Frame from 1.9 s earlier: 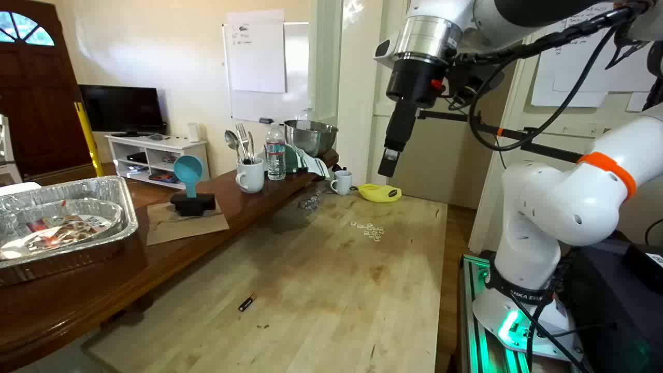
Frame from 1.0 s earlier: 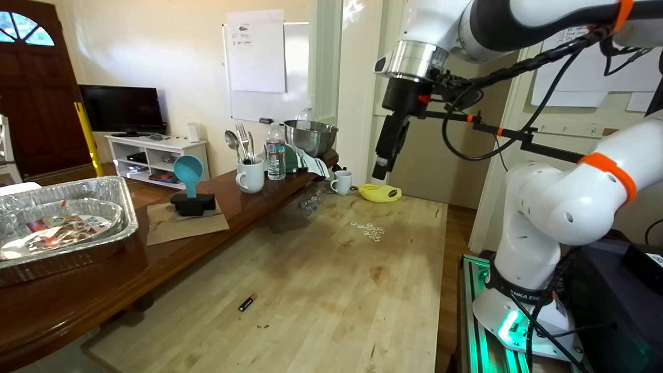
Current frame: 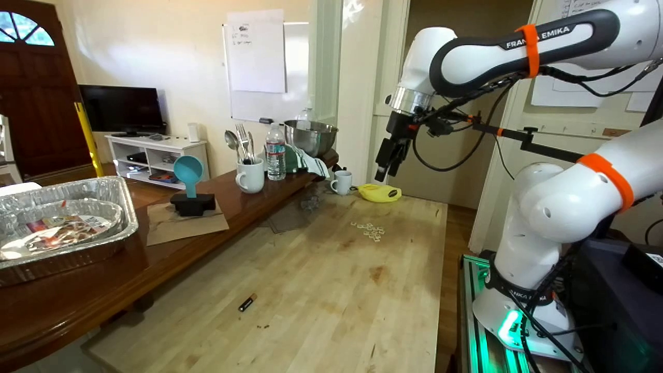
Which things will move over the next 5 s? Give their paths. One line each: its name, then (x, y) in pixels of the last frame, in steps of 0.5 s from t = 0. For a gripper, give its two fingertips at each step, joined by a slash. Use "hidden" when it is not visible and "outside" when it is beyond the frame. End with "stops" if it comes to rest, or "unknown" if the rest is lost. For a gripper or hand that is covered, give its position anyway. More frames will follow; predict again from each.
gripper: (390, 176)/(379, 181) (398, 192)/(388, 199) (402, 200)/(391, 209) (409, 206)/(395, 215) (401, 213)/(388, 223) (392, 222)/(382, 233) (385, 232)/(381, 238) (381, 235)/(379, 237) stops

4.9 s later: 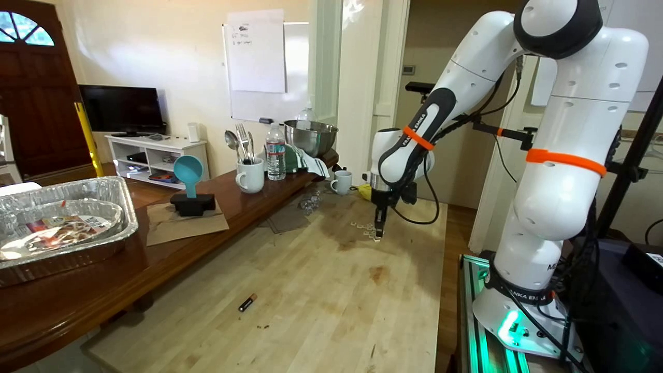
small white letter tile: (377, 239) (377, 239) (377, 239) hidden hidden hidden hidden hidden (351, 251) stops
gripper: (379, 236)/(379, 236) (378, 239)/(378, 239) (378, 240)/(378, 240) (374, 242)/(374, 242) (365, 245)/(365, 245) (357, 248)/(357, 248) (353, 250)/(353, 250) (352, 251)/(352, 251) (351, 250)/(351, 250) (350, 243)/(350, 243) (360, 234)/(360, 234)

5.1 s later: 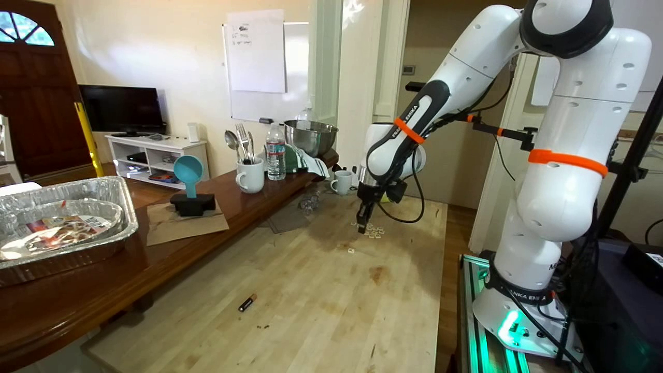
small white letter tile: (373, 237) (373, 237) (373, 237) (373, 237) (373, 237) (372, 237) (369, 239) (365, 241) (361, 244) stops
gripper: (362, 232)/(362, 232) (372, 231)/(372, 231) (375, 231)/(374, 231) (375, 233)/(375, 233) (374, 234)/(374, 234) (373, 236)/(373, 236) (370, 237)/(370, 237) (367, 239)/(367, 239) (363, 242)/(363, 242) (360, 244)/(360, 244) (358, 245)/(358, 245)

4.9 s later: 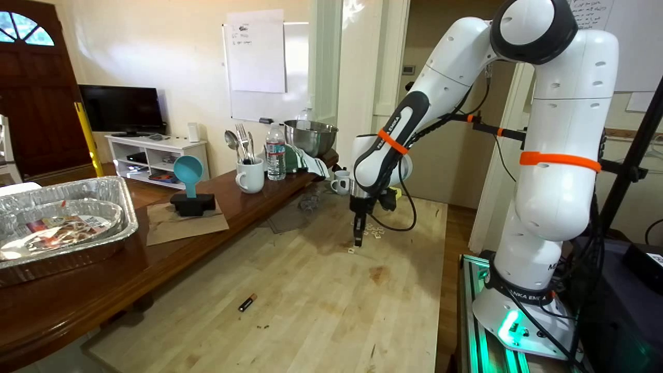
gripper: (359, 245)/(359, 245) (357, 247)/(357, 247) (355, 248)/(355, 248) (355, 248)/(355, 248) (355, 248)/(355, 248) (355, 249)/(355, 249) (354, 246)/(354, 246) (354, 238)/(354, 238) (360, 228)/(360, 229) (367, 226)/(367, 226) (369, 228)/(369, 228)

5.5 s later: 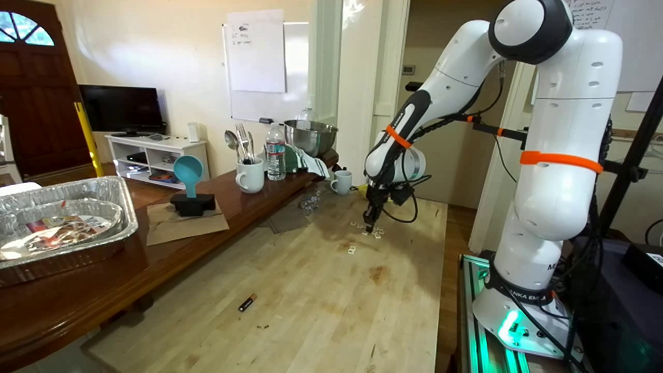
small white letter tile: (366, 233) (364, 233) (361, 235) (359, 237) (357, 240) (356, 243) stops
gripper: (369, 231)/(369, 232) (367, 233)/(367, 233) (364, 233)/(364, 233) (361, 234)/(361, 235) (360, 238)/(360, 238) (359, 241)/(359, 241) stops

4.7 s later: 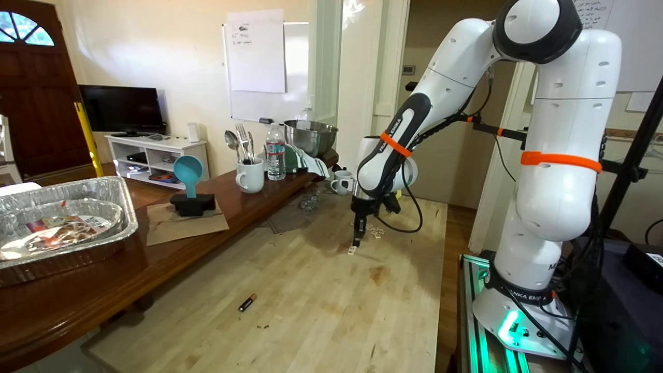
gripper: (356, 245)/(356, 245) (356, 245)/(356, 245) (358, 246)/(358, 246) (357, 243)/(357, 243) (357, 239)/(357, 239) (359, 233)/(359, 233) (361, 225)/(361, 225) (365, 220)/(365, 220) (365, 223)/(365, 223) (363, 227)/(361, 231) (362, 226)/(358, 236)

